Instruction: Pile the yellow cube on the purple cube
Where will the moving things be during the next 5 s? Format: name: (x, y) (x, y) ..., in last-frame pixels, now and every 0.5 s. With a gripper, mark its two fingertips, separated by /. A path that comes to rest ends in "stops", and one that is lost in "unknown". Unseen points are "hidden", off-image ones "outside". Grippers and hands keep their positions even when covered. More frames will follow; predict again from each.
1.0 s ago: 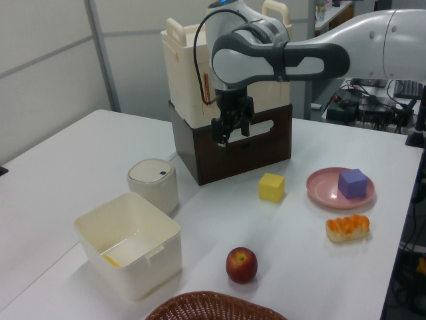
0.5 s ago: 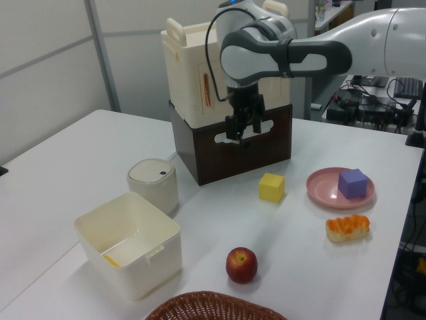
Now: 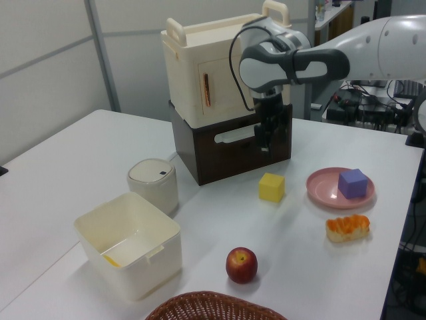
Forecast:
yellow cube: (272, 187) (272, 187) (271, 188) (269, 185) (273, 164) (303, 143) (341, 146) (353, 158) (357, 164) stops
gripper: (284, 142)/(270, 157) (284, 161)/(271, 175) (278, 174)/(267, 189) (274, 178)/(267, 186) (274, 156)/(267, 164) (308, 131)/(303, 139) (348, 139)/(344, 146) (360, 150)/(356, 157) (360, 152)/(356, 161) (349, 135)/(343, 148) (293, 132)/(285, 148)

